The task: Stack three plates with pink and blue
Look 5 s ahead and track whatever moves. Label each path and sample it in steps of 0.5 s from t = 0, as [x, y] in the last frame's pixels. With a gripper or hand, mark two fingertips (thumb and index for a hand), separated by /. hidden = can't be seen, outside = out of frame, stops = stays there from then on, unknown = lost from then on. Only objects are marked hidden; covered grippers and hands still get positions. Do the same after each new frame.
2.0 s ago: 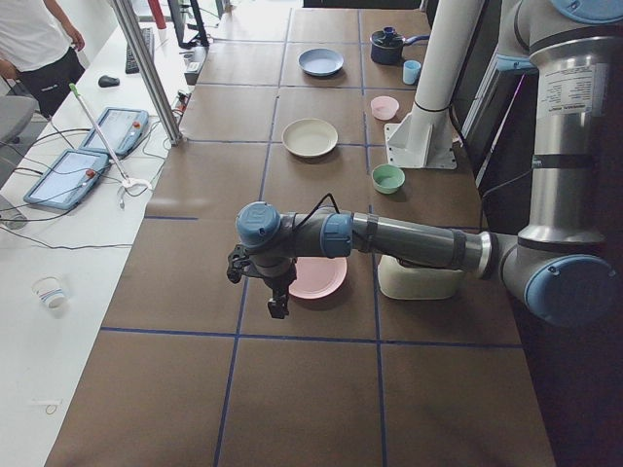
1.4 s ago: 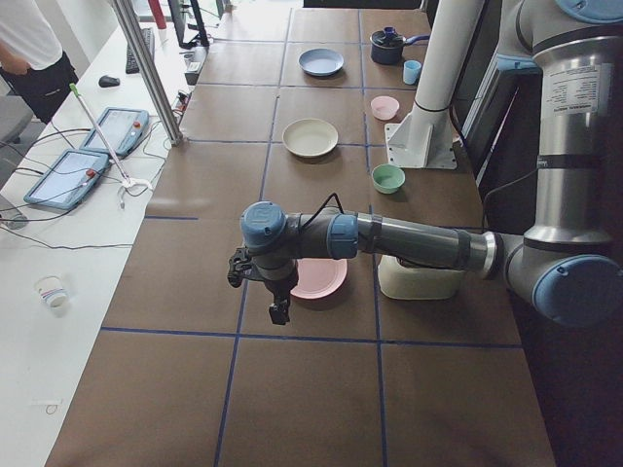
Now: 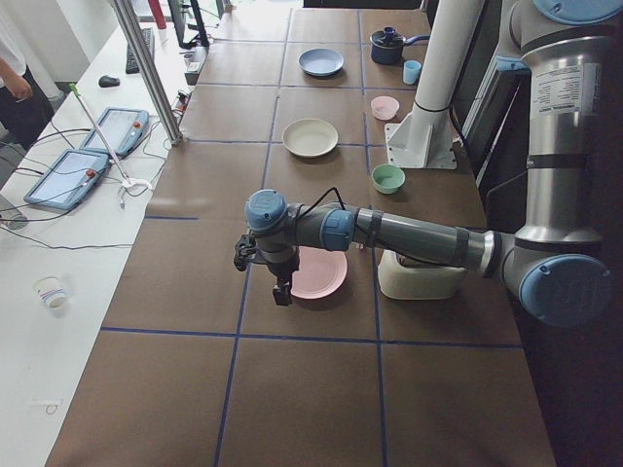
pink plate: [312, 267] [312, 267] [312, 267] [311, 259] [300, 216] [301, 176] [315, 140] [316, 132] [313, 133] stops
left gripper: [282, 305]/[284, 299] [284, 317]/[286, 311] [291, 316]/[293, 309] [295, 304]/[298, 297] [281, 249]/[284, 243] [281, 201]/[284, 196] [296, 160]/[299, 156] [296, 149]/[299, 144] [292, 146]/[295, 141] [282, 154]/[284, 150] [277, 159]/[280, 154]
hand on the left: [30, 91]/[25, 99] [47, 64]/[43, 72] [48, 54]/[44, 62] [46, 47]/[43, 55] [43, 42]/[44, 50] [34, 50]/[34, 58] [17, 74]/[14, 81] [12, 82]/[9, 89] [12, 87]/[9, 93] [23, 74]/[18, 83] [27, 68]/[22, 77]
hand on the right: outside outside outside outside outside outside [7, 45]/[11, 52] [11, 47]/[16, 53] [17, 51]/[24, 56] outside outside

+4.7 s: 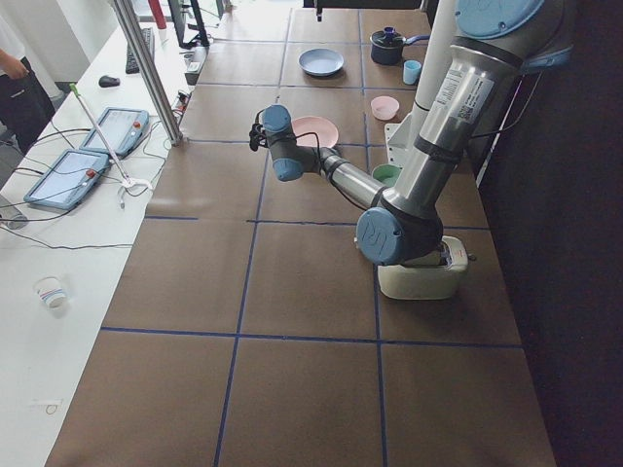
blue plate: [320, 61] [320, 61] [320, 61] [320, 61] [316, 72] [309, 91] [303, 108] [305, 117] [308, 125] [310, 134] [311, 134]
left gripper: [277, 159]/[280, 154] [277, 160]/[280, 155] [277, 161]/[280, 156] [277, 161]/[280, 156] [277, 161]/[280, 156] [277, 161]/[280, 156] [277, 162]/[280, 158] [274, 178]/[277, 173] [270, 194]/[274, 189] [267, 209]/[271, 204] [255, 246]/[261, 242]
right gripper: [319, 21]/[319, 18] [322, 36]/[322, 33] [323, 48]/[323, 44] [321, 52]/[321, 48] [317, 64]/[317, 60] [312, 82]/[312, 78] [306, 99]/[307, 95] [304, 85]/[305, 82] [301, 72]/[303, 69] [298, 59]/[302, 56] outside
hand on the left: [27, 68]/[21, 78] [27, 68]/[22, 77] [31, 69]/[27, 78] [47, 73]/[43, 81] [59, 76]/[57, 84] [69, 77]/[70, 85] [78, 78]/[82, 86] [82, 71]/[85, 80] [86, 63]/[88, 73] [89, 55]/[91, 67] [91, 55]/[93, 66]
hand on the right: outside outside [31, 43]/[37, 47] [46, 45]/[52, 49] [59, 44]/[66, 48] [71, 41]/[79, 45] [83, 39]/[92, 42] [89, 36]/[100, 38] [96, 32]/[108, 35] [102, 29]/[115, 31] [103, 29]/[117, 31]

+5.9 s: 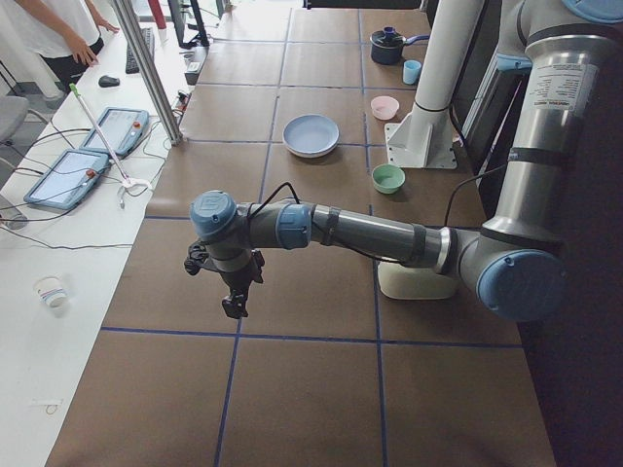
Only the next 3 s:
left gripper: [232, 317]/[241, 314] [246, 321]/[255, 318] [261, 325]/[268, 321] [274, 330]/[280, 325] [275, 333]/[281, 328] [277, 337]/[282, 332] [277, 340]/[282, 335]

